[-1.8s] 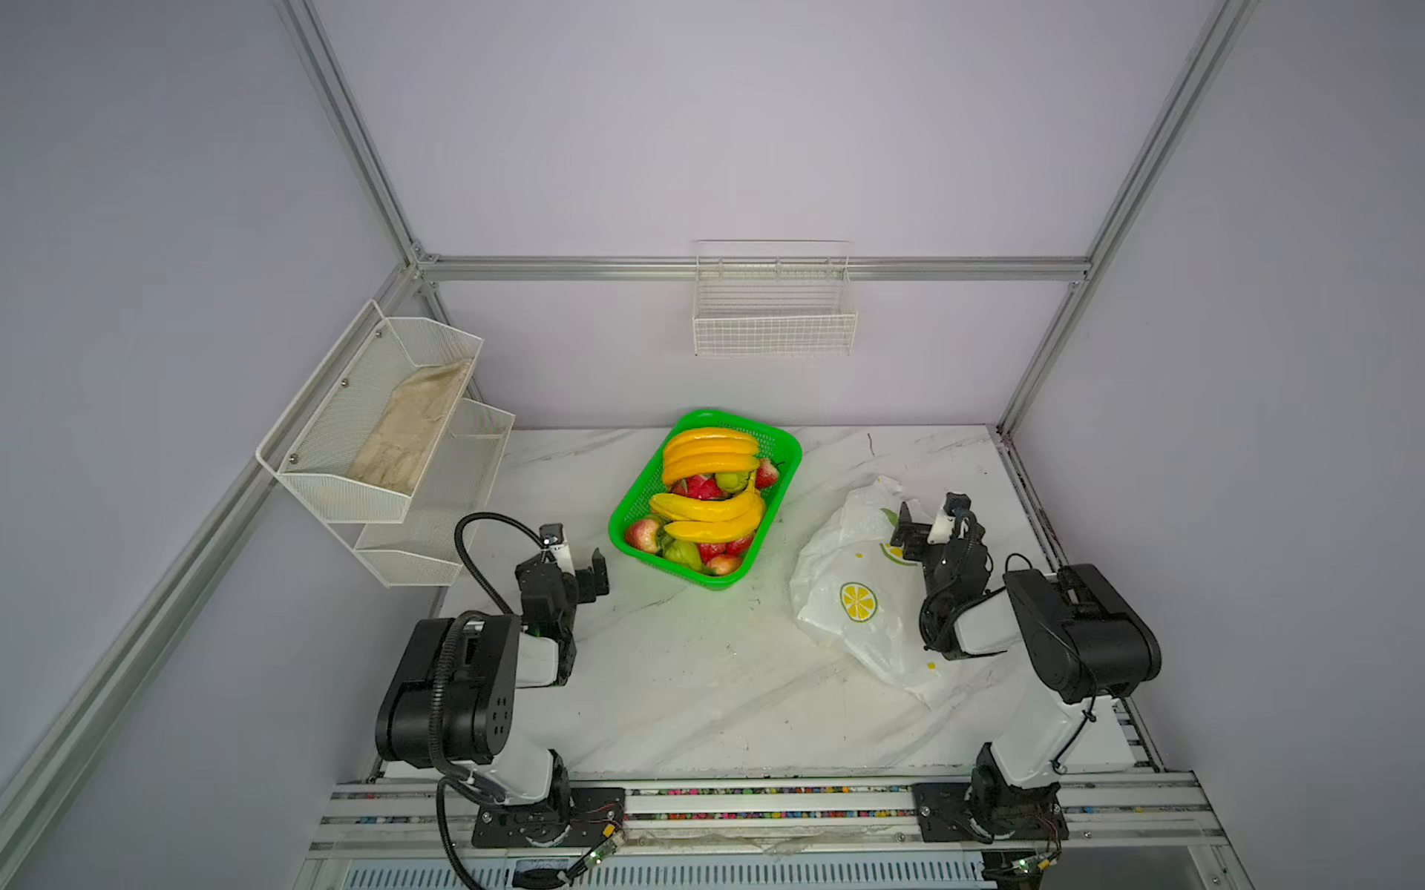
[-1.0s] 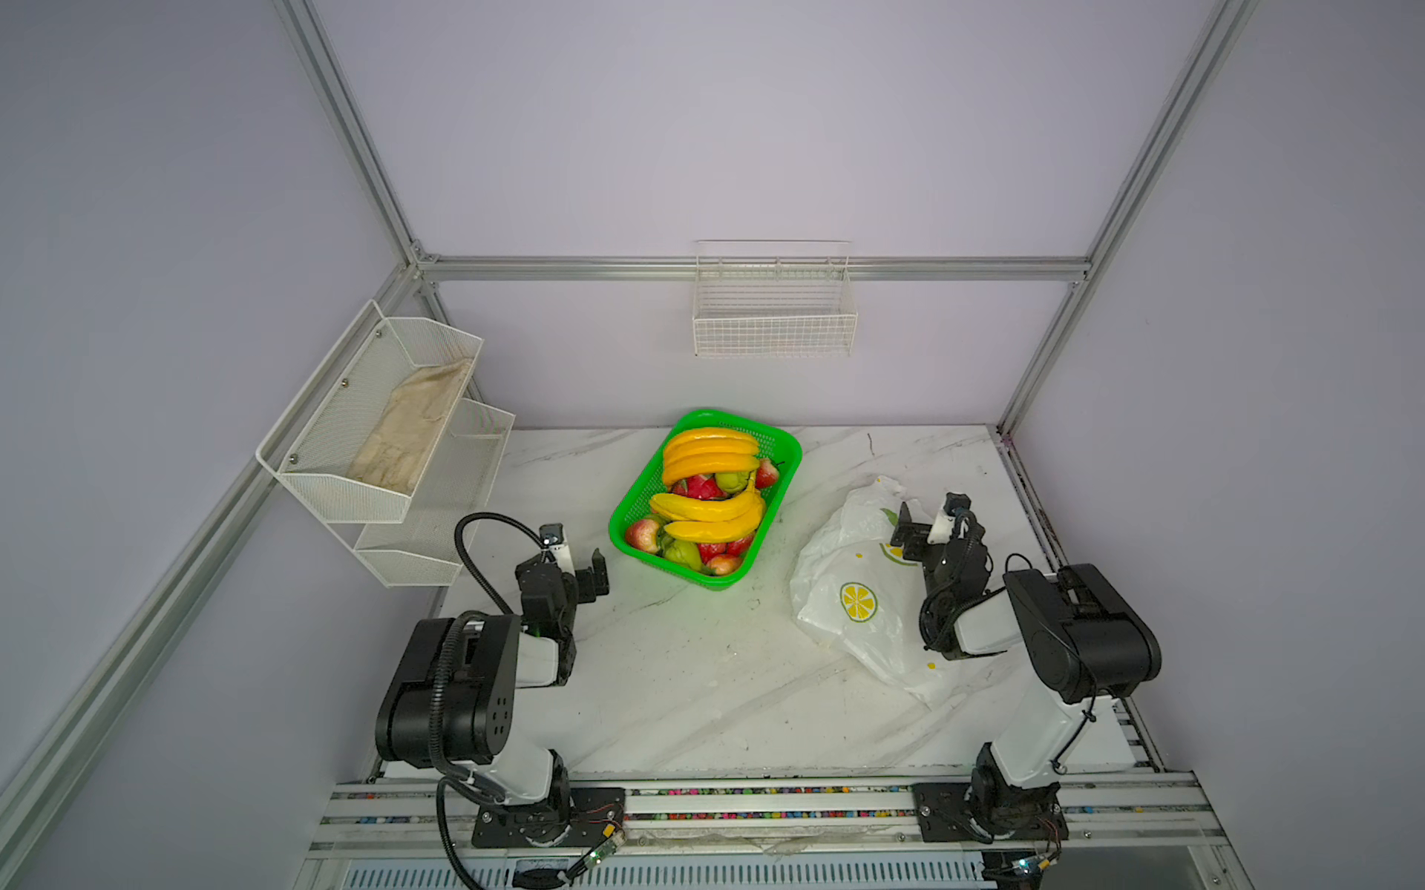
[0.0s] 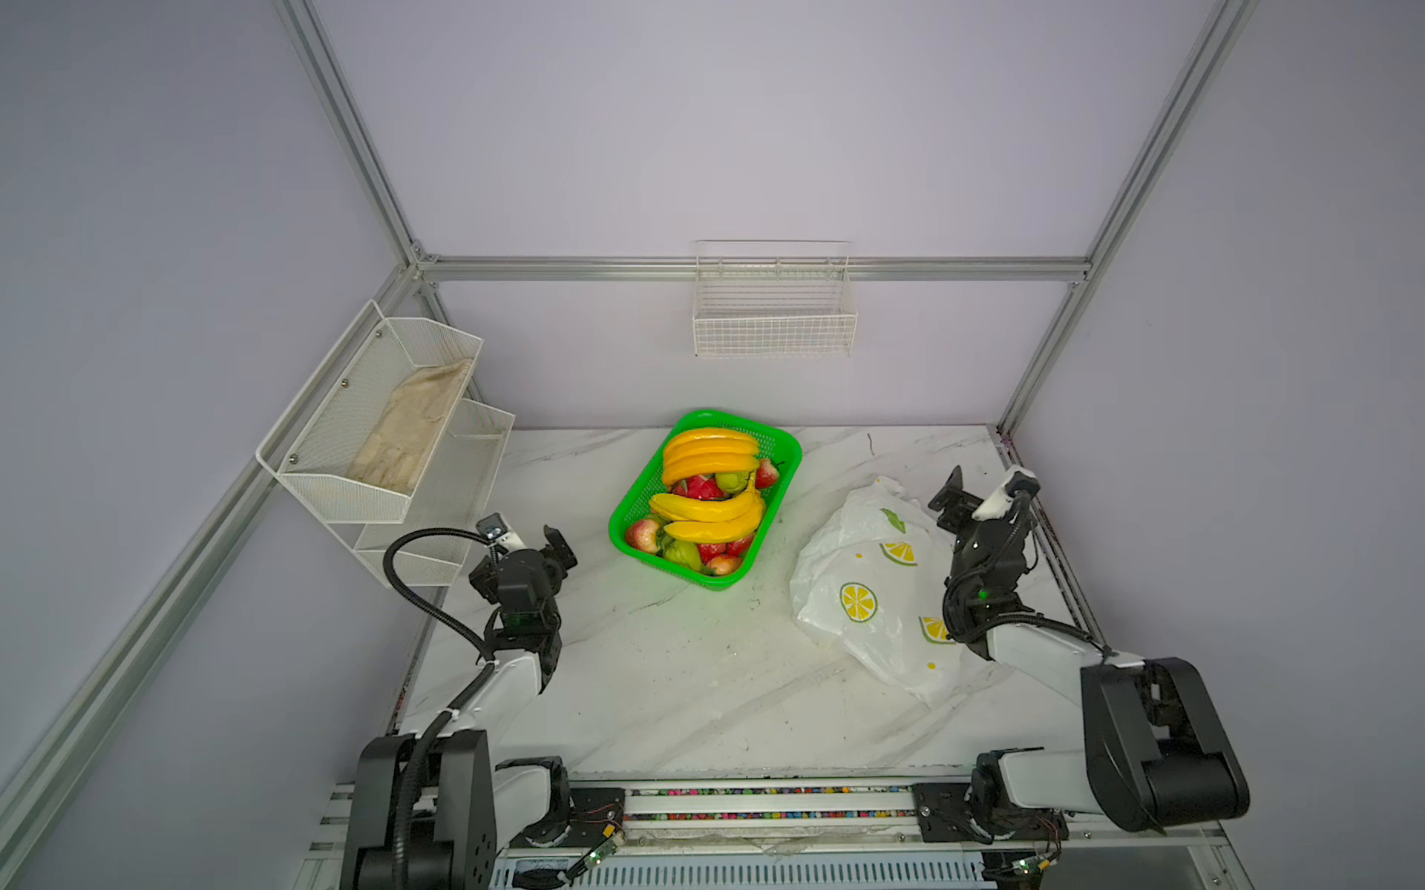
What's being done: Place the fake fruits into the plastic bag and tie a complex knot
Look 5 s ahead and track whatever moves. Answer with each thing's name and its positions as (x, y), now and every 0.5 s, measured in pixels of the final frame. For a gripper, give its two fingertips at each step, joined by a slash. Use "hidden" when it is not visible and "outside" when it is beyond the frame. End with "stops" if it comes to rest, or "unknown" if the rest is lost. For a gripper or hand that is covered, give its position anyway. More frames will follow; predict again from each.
white plastic bag with lemon print: (882, 585) (879, 559) (876, 533) (873, 507) (900, 591) (930, 640) (927, 638) (924, 636) (923, 635) (920, 632) (864, 590)
robot's left gripper: (491, 557)/(547, 530) (604, 515)/(654, 500) (652, 525)/(703, 518) (653, 519)/(704, 514) (659, 530)/(710, 525) (663, 535)/(714, 531) stops
robot's right gripper: (956, 469)/(1010, 493) (874, 487)/(925, 498) (887, 516)/(888, 516) (855, 454)/(856, 454) (868, 535)/(874, 534) (875, 521)/(920, 527) (891, 556)/(926, 566) (867, 520)/(868, 520) (898, 548)/(949, 567) (869, 557)/(909, 581) (816, 529)/(844, 535)

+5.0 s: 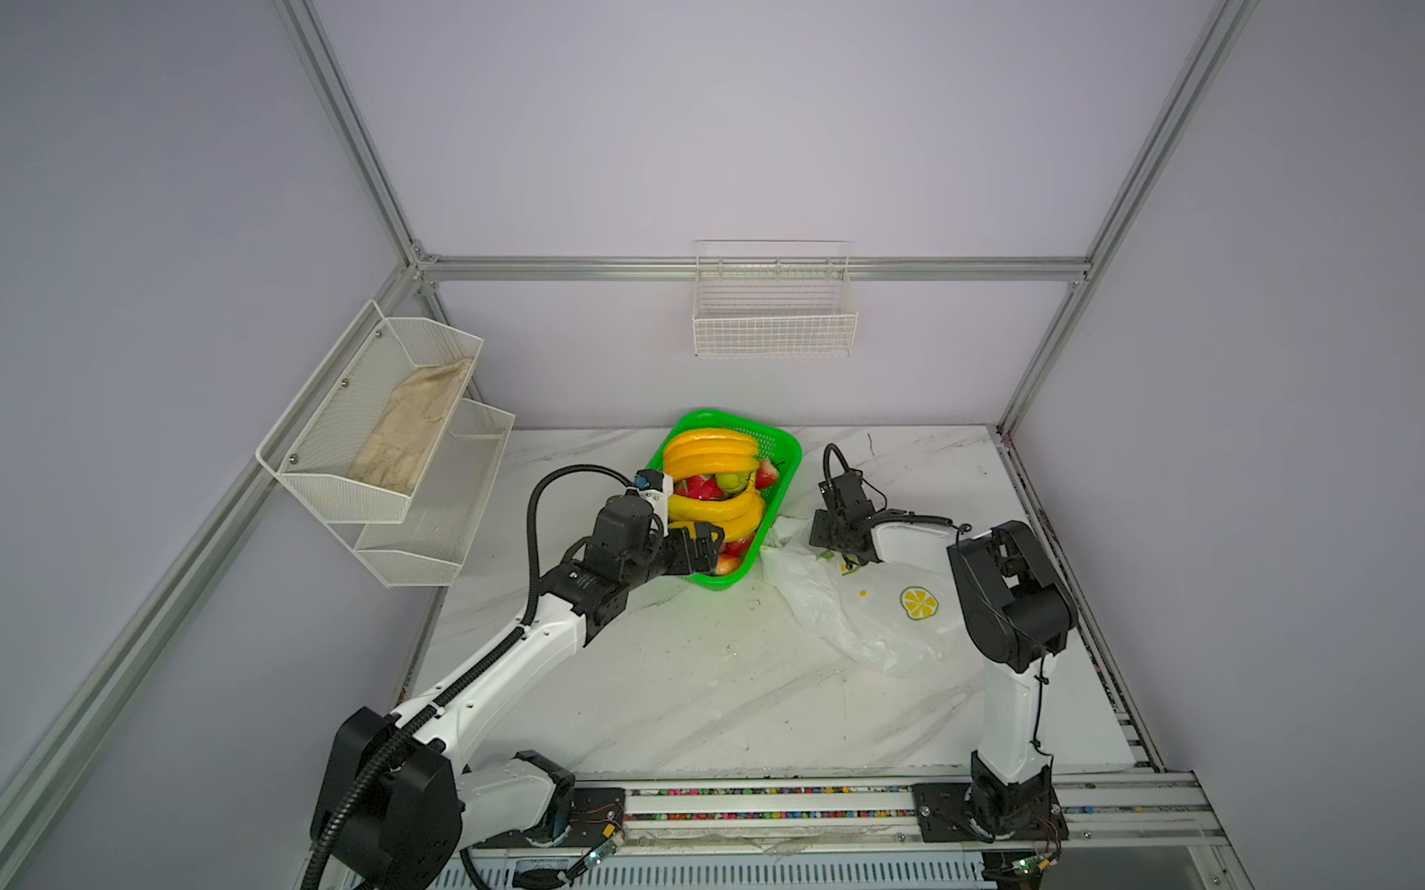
white plastic bag with lemon print: (864, 590) (877, 592) (886, 565) (869, 560) (852, 555) (848, 557) (848, 549) (857, 544) (866, 538) (866, 539) (864, 525)
robot's left gripper: (672, 536)/(722, 534) (670, 536)/(721, 534) (698, 515)/(740, 513) (732, 500)/(763, 505) (736, 502)/(762, 505) (727, 484)/(752, 489) (743, 488)/(745, 488) (762, 491)/(764, 491) (760, 493)/(762, 493) (755, 489)/(756, 490) (712, 490)/(749, 490)
robot's right gripper: (816, 529)/(844, 535) (839, 528)/(841, 528) (861, 492)/(862, 492) (846, 483)/(846, 483) (829, 502)/(830, 502) (824, 510)/(824, 509) (841, 466)/(850, 467) (835, 479)/(887, 463) (816, 511)/(865, 488) (849, 496)/(865, 489) (859, 478)/(860, 478)

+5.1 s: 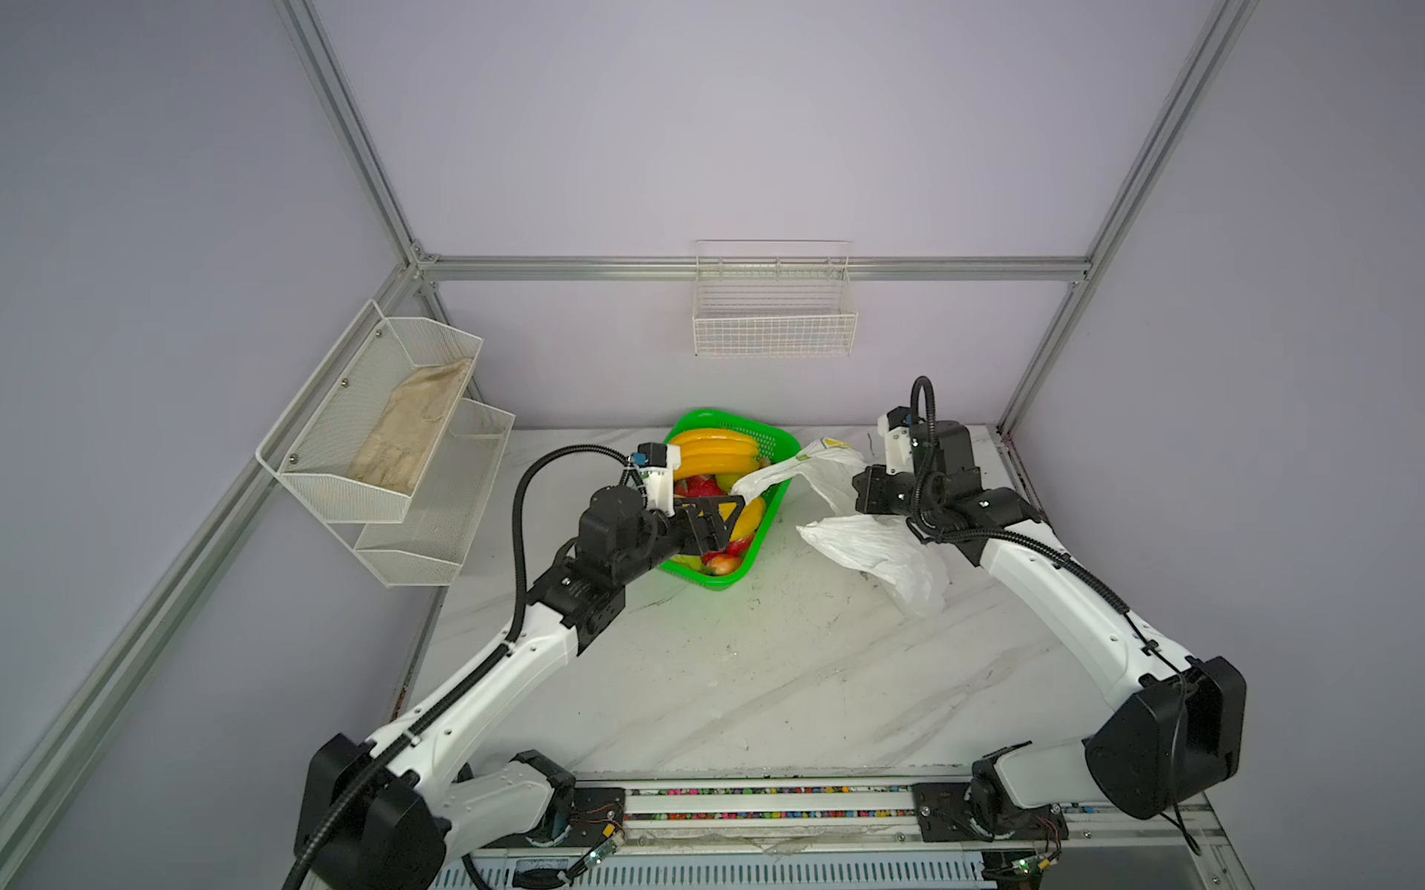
white plastic bag with lemon print: (864, 523) (840, 510) (829, 504) (832, 510) (834, 508) (838, 506) (854, 511) (876, 519) (871, 522) stops
robot's left gripper: (705, 501)/(743, 501) (740, 569)/(770, 568) (793, 536)/(823, 534) (805, 507)/(836, 502) (811, 502)/(840, 497) (806, 486)/(837, 479) (815, 492)/(827, 489) (781, 523)/(782, 523) (756, 529)/(783, 538) (737, 498)/(777, 527) (785, 562)/(806, 604)
robot's right gripper: (854, 480)/(855, 481) (844, 470)/(845, 471) (838, 464)/(839, 465) (836, 470)/(837, 471) (841, 474)/(842, 474) (843, 477)/(844, 477) (857, 481)/(858, 481) (938, 448)/(940, 448) (900, 468)/(901, 468) (885, 475)/(887, 476) (886, 471)/(887, 471)

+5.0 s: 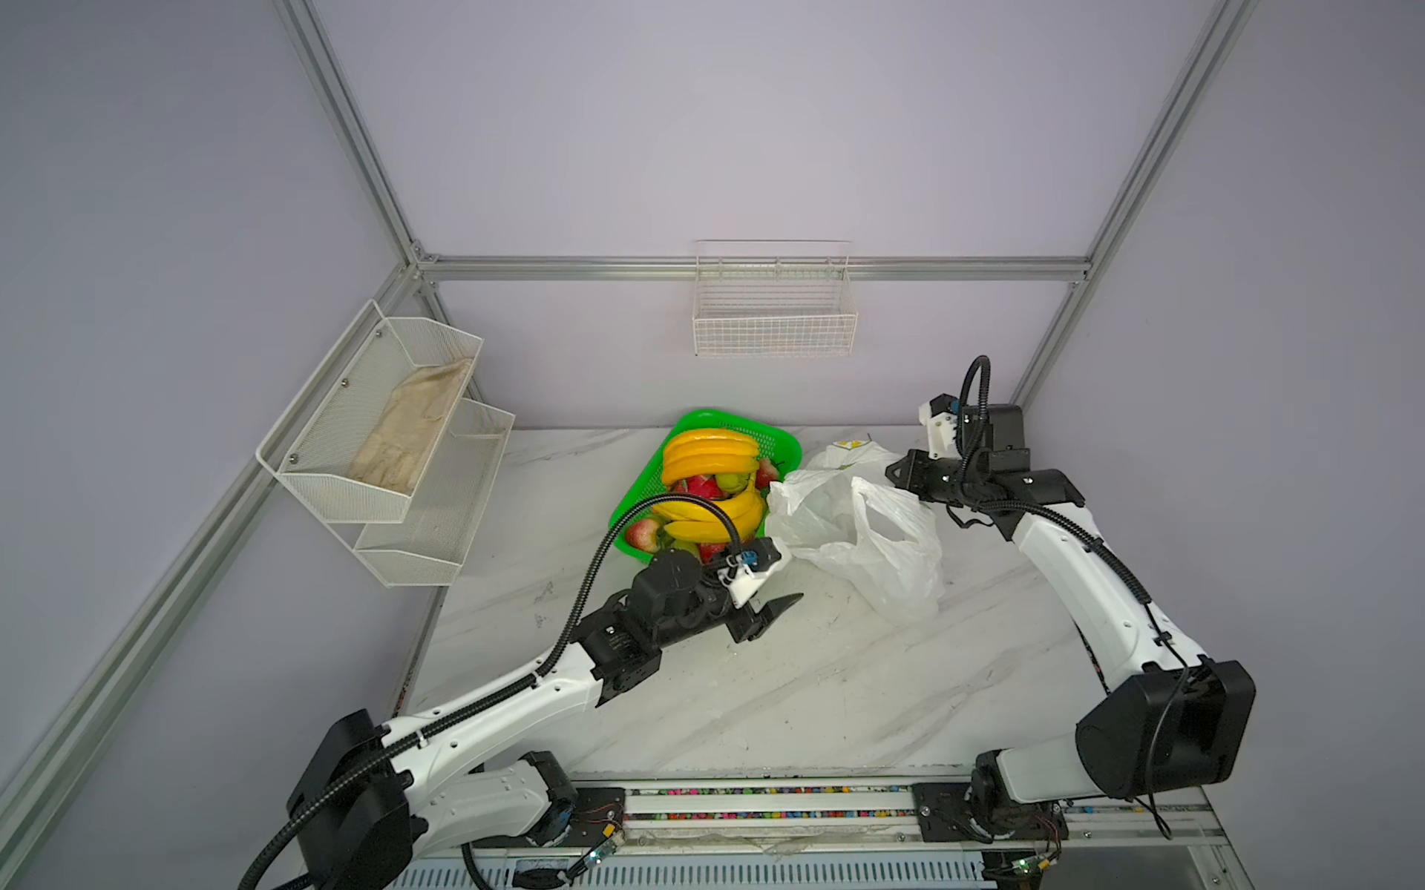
robot's left gripper: (777, 555)/(800, 595) (828, 550)/(837, 597) (847, 551)/(849, 573) (841, 597)/(842, 601) (830, 591)/(836, 620) (824, 533)/(851, 564) (853, 515)/(861, 523) (890, 600)/(893, 617) (816, 549)/(843, 598) (831, 499)/(879, 551) (841, 491)/(887, 534)
robot's right gripper: (886, 471)/(887, 471) (885, 471)/(886, 472) (885, 471)/(886, 472) (891, 448)/(893, 449) (878, 455)/(879, 456) (871, 459)/(873, 460) (867, 459)/(869, 460) (864, 447)/(865, 448) (865, 453)/(866, 453) stops

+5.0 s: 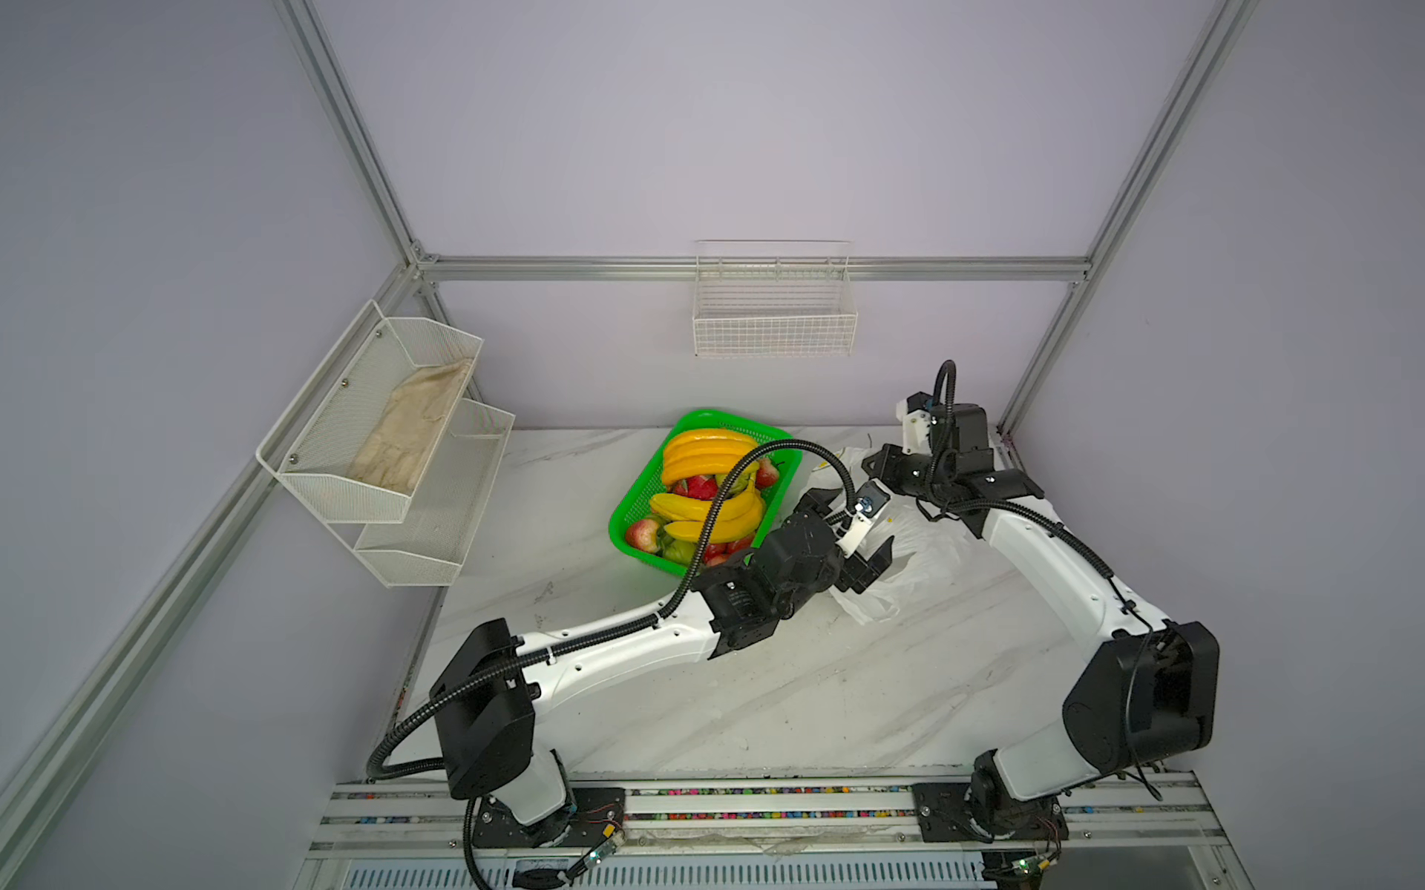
robot's left gripper: (842, 491)/(889, 536) (773, 476)/(778, 479) (775, 477)/(777, 478) (721, 477)/(759, 490) (668, 464)/(705, 494) (688, 438)/(709, 477) (695, 423)/(712, 464) (703, 423)/(712, 464) (704, 418)/(709, 448) (707, 403)/(711, 425) (706, 418)/(711, 447)
robot's right gripper: (863, 463)/(864, 464) (874, 470)/(875, 471) (889, 484)/(890, 485) (883, 492)/(884, 492) stops

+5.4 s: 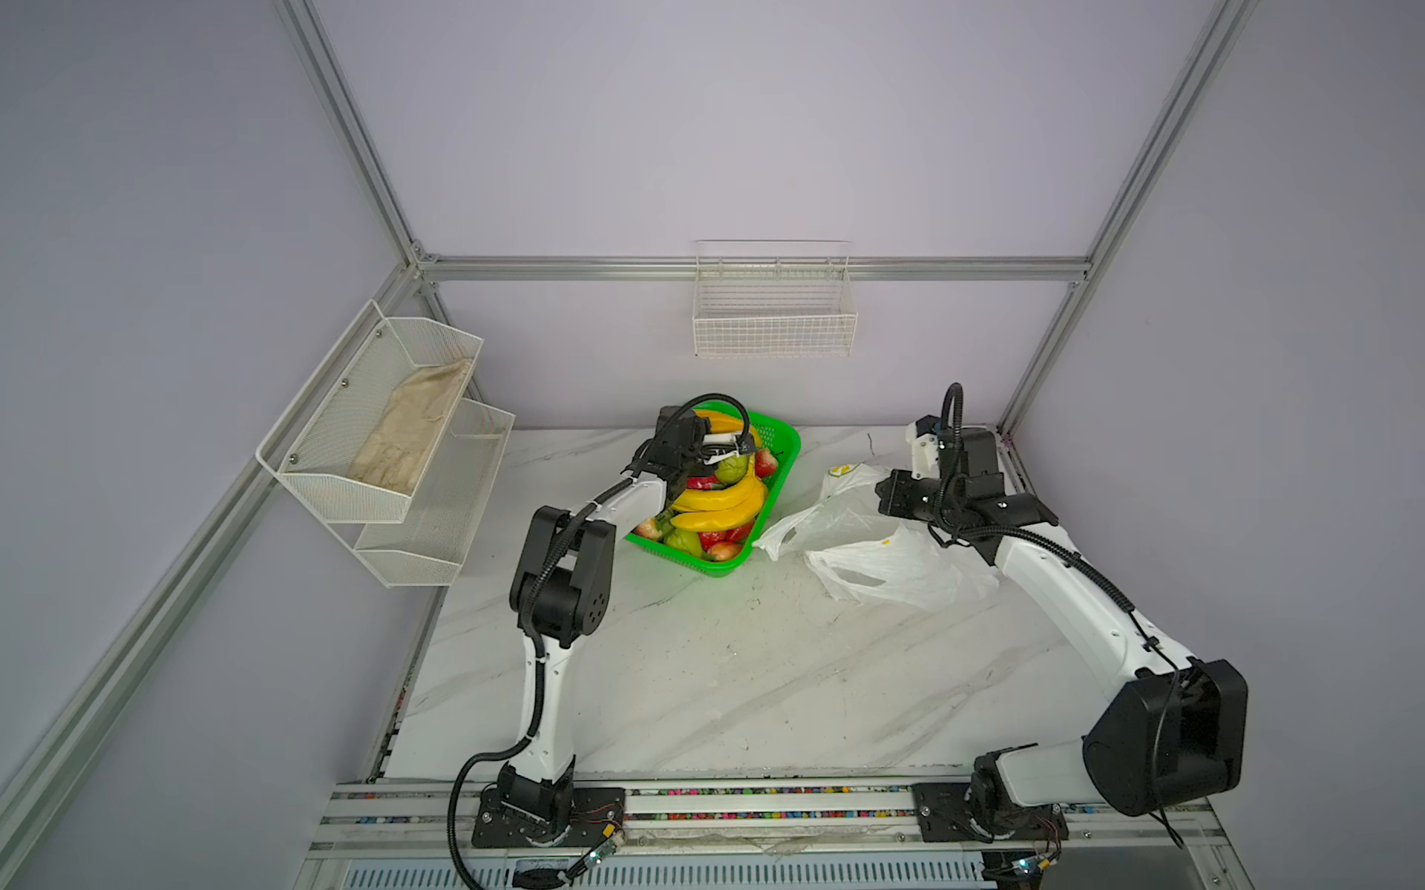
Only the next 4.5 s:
orange-yellow banana bunch: (708, 434) (708, 434) (710, 429) (717, 423) (746, 485) (748, 610) (765, 607) (789, 594) (829, 546) (831, 532)
robot's left gripper: (707, 421)/(712, 447) (711, 413)/(715, 433) (711, 411)/(715, 425) (703, 402)/(708, 418) (718, 478)/(730, 494) (722, 594)/(738, 609) (748, 602)/(764, 610) (771, 584)/(787, 591) (805, 551)/(820, 555) (820, 537)/(836, 539)
robot's right gripper: (878, 487)/(879, 487) (878, 488)/(880, 489) (878, 488)/(880, 488) (878, 483)/(879, 484) (879, 476)/(880, 477) (880, 470)/(881, 470) (877, 474)/(878, 475) (870, 487)/(872, 487) (864, 494)/(865, 494) (842, 497)/(843, 497)

